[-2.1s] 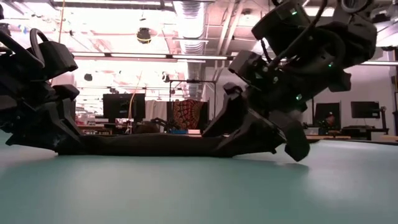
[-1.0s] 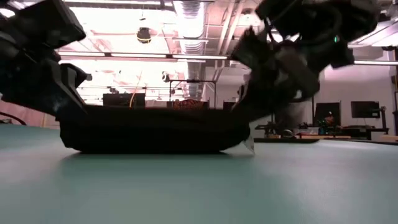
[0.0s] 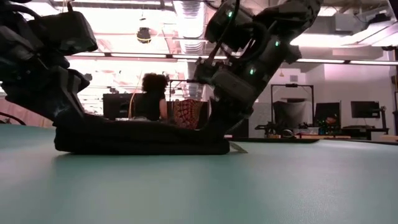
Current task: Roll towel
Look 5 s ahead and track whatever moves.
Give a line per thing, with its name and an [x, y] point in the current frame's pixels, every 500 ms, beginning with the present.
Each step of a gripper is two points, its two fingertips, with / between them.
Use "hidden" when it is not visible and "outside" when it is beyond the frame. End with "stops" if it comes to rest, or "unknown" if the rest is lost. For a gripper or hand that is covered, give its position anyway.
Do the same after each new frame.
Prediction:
black cloth towel with white tag: [141, 138] [135, 133] [132, 130] [132, 132] [132, 133] [132, 134] [134, 136] stops
left gripper: [82, 129]/[86, 123] [79, 113]/[83, 105] [79, 97]/[84, 90] [85, 84]/[89, 77] [90, 70]/[95, 64] [91, 78]/[96, 73] [90, 101]/[95, 96] [89, 123]/[94, 119] [80, 134]/[85, 129] [86, 120]/[91, 115] [96, 99]/[101, 95]

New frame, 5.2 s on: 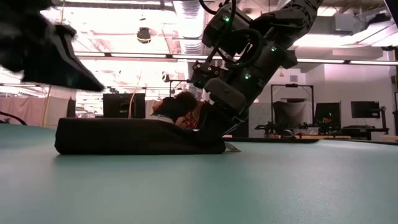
black cloth towel with white tag: [137, 137] [137, 139] [140, 141] [144, 142] [146, 140] [144, 140] [137, 141] [131, 142] stops
left gripper: [99, 91]/[104, 87] [100, 128]/[105, 124] [93, 138]/[98, 134] [89, 144]/[95, 140] [89, 144]/[95, 140] [90, 139]/[95, 135] [92, 127]/[97, 123] [94, 114]/[98, 111] [89, 94]/[99, 86] [73, 101]/[89, 91] [55, 127]/[78, 116]
right gripper: [200, 144]/[195, 139] [200, 144]/[195, 139] [200, 144]/[195, 139] [201, 140]/[197, 135] [202, 112]/[197, 108] [198, 90]/[193, 86] [193, 116]/[188, 112] [187, 142]/[182, 139] [186, 147]/[181, 144] stops

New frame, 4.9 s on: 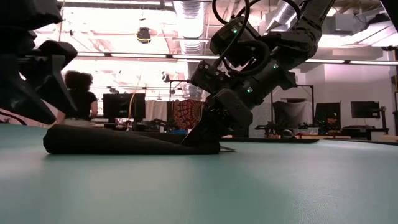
black cloth towel with white tag: [129, 142] [129, 142] [131, 142] [134, 142] [136, 141] [135, 142] [134, 142] [135, 142] [147, 138] [158, 135] [165, 135]
left gripper: [55, 122]/[76, 112] [56, 149]/[82, 131] [62, 153]/[80, 135] [59, 153]/[63, 142] [59, 153]/[63, 143] [59, 153]/[63, 143] [61, 152]/[65, 142] [65, 151]/[68, 142] [76, 146]/[80, 137] [88, 140]/[91, 133] [96, 138]/[99, 131]
right gripper: [186, 147]/[181, 144] [186, 147]/[181, 144] [186, 147]/[181, 144] [190, 142]/[185, 138] [217, 131]/[200, 121] [207, 143]/[192, 129] [200, 151]/[187, 139] [200, 148]/[195, 142] [209, 143]/[204, 137] [218, 138]/[213, 132] [222, 137]/[218, 131]

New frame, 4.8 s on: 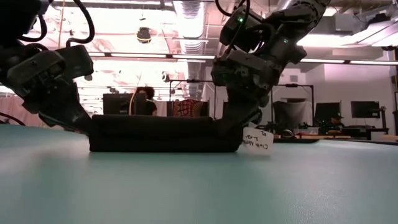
black cloth towel with white tag: [165, 133] [165, 137] [165, 139] [164, 140] [165, 141] [166, 142] [168, 140] [170, 137] [170, 138] [169, 140] [167, 143]
left gripper: [95, 136]/[98, 130] [97, 139]/[100, 133] [85, 138]/[89, 132] [75, 134]/[78, 130] [94, 139]/[98, 135] [114, 144]/[118, 140] [121, 146]/[126, 142] stops
right gripper: [223, 134]/[219, 129] [221, 141]/[217, 135] [219, 144]/[215, 139] [217, 144]/[213, 139] [218, 145]/[213, 139] [218, 145]/[214, 139] [221, 139]/[216, 133] [218, 113]/[214, 107] [219, 113]/[214, 108] [225, 138]/[220, 134] [225, 145]/[220, 141]

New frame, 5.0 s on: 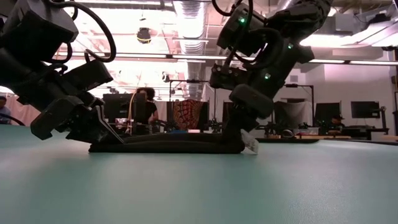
black cloth towel with white tag: [167, 143] [169, 142] [170, 141] [170, 141] [170, 141] [170, 141] [170, 141] [169, 141] [163, 142] [160, 143] [159, 144]
left gripper: [120, 146]/[125, 143] [120, 146]/[125, 143] [120, 147]/[124, 144] [119, 147]/[124, 144] [119, 147]/[124, 144] [119, 147]/[124, 144] [119, 147]/[124, 144] [118, 147]/[123, 144] [111, 147]/[117, 143] stops
right gripper: [225, 145]/[220, 141] [230, 132]/[225, 128] [235, 119]/[230, 115] [231, 120]/[222, 113] [226, 130]/[212, 118] [240, 139]/[226, 129] [252, 146]/[239, 136] [254, 128]/[236, 120] [235, 91]/[213, 84] [225, 141]/[204, 130] [228, 154]/[211, 141]

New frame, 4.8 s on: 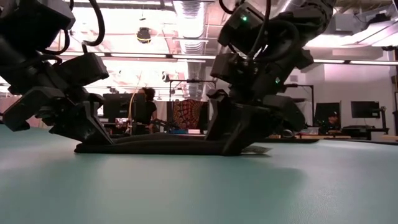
black cloth towel with white tag: [159, 144] [159, 144] [159, 143] [159, 142] [161, 140] [170, 140] [174, 139] [169, 139] [156, 138] [153, 139] [141, 135]
left gripper: [109, 147]/[114, 144] [109, 147]/[114, 144] [109, 147]/[114, 144] [109, 147]/[114, 144] [126, 128]/[132, 124] [132, 133]/[138, 128] [130, 141]/[136, 137] [122, 141]/[129, 136] [108, 140]/[116, 135] [102, 138]/[110, 134] [82, 131]/[90, 126]
right gripper: [222, 154]/[205, 141] [238, 154]/[221, 139] [235, 151]/[224, 138] [233, 147]/[228, 138] [238, 145]/[236, 139] [247, 141]/[245, 135] [251, 132]/[248, 126] [247, 130]/[243, 125] [235, 126]/[231, 121] [227, 134]/[222, 129] [224, 140]/[219, 135]

